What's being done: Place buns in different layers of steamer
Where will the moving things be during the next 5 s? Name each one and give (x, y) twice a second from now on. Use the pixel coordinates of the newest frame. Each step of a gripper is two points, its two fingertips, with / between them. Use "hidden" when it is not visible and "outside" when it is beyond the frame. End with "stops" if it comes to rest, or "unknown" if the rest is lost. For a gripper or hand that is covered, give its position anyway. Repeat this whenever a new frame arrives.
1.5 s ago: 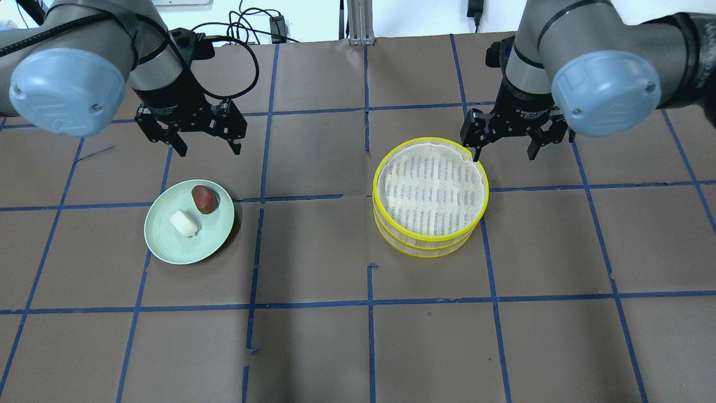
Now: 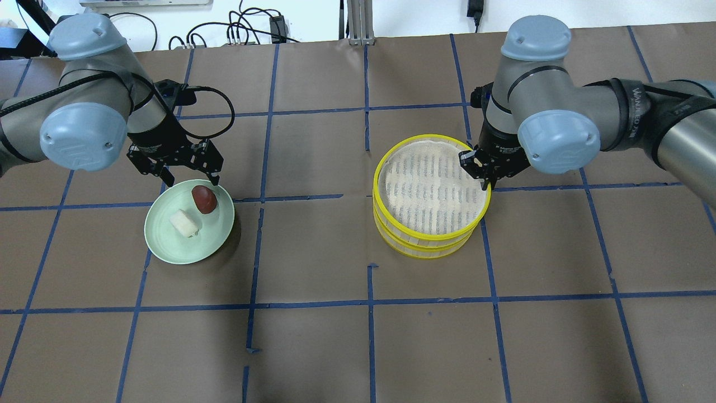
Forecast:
white bun: (183, 224) (183, 224) (183, 224) (183, 224) (180, 225) (205, 201) (293, 175) (361, 181) (385, 202) stops
yellow-rimmed steamer layer: (432, 191) (462, 170) (503, 145) (519, 144) (522, 143) (532, 147) (538, 150) (538, 150) (537, 151) (534, 153) (501, 157)
robot's left gripper: (174, 183)/(216, 181) (167, 192)/(206, 190) (165, 212)/(201, 204) (161, 223)/(194, 214) (172, 223)/(185, 219) (178, 201)/(181, 200) (283, 170)/(286, 169) (391, 173)/(394, 172) (379, 193)/(407, 178) (359, 190)/(392, 173) (277, 170)/(310, 157)
robot's right gripper: (486, 185)/(489, 185) (502, 158)/(506, 158) (561, 138)/(565, 138) (584, 137)/(589, 137) (585, 137)/(590, 137) (596, 136)/(601, 136) (600, 137)/(604, 136) (600, 137)/(604, 137) (598, 137)/(604, 136) (594, 140)/(600, 139) (563, 145)/(568, 145)

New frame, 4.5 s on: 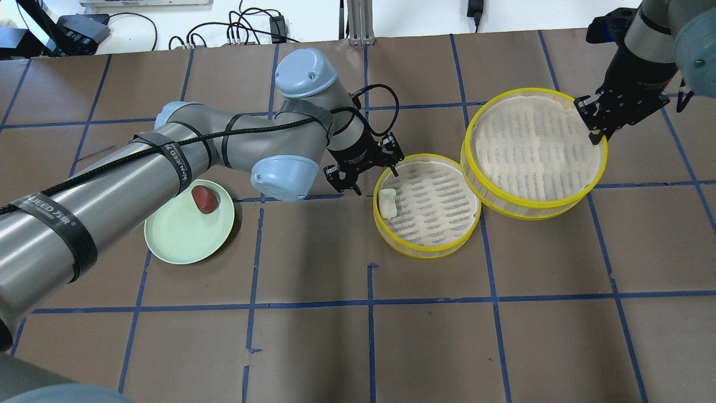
reddish-brown bun: (204, 199) (204, 199) (204, 199) (204, 199) (208, 201) (204, 203) (193, 191) (183, 179) (180, 170) stops
yellow-rimmed steamer layer: (534, 153) (501, 157) (469, 171) (447, 172) (443, 173) (443, 177) (439, 183) (435, 189) (433, 191) (431, 192) (424, 195)
robot's left gripper: (359, 190)/(392, 173) (277, 170)/(310, 157) (191, 174)/(225, 168) (168, 191)/(199, 184) (185, 209)/(213, 200) (194, 204)/(206, 200) (188, 189)/(191, 188) (178, 175)/(180, 175) (176, 168)/(178, 167) stops
robot's right gripper: (594, 140)/(600, 139) (563, 145)/(568, 145) (524, 161)/(529, 161) (502, 166)/(507, 166) (499, 168)/(503, 168) (497, 173)/(502, 173) (494, 177)/(499, 177) (489, 182)/(494, 181) (486, 185)/(491, 185) (484, 182)/(488, 182) (476, 189)/(480, 188)

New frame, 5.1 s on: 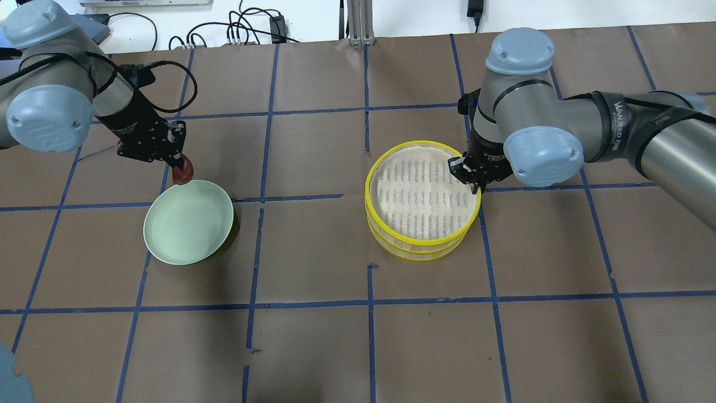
reddish-brown bun: (182, 169) (234, 154) (300, 145) (366, 168) (392, 189) stops
robot's left gripper: (178, 166)/(181, 166) (200, 156)/(202, 155) (298, 139)/(300, 138) (384, 163)/(385, 162) (400, 181)/(414, 172) (351, 156)/(391, 133) (245, 121)/(295, 112) (179, 114)/(234, 114) (167, 113)/(223, 115) stops
robot's right gripper: (475, 189)/(480, 189) (467, 180)/(493, 178) (517, 136)/(568, 136) (554, 113)/(615, 114) (551, 113)/(613, 113) (547, 112)/(608, 111) (537, 109)/(598, 107) stops

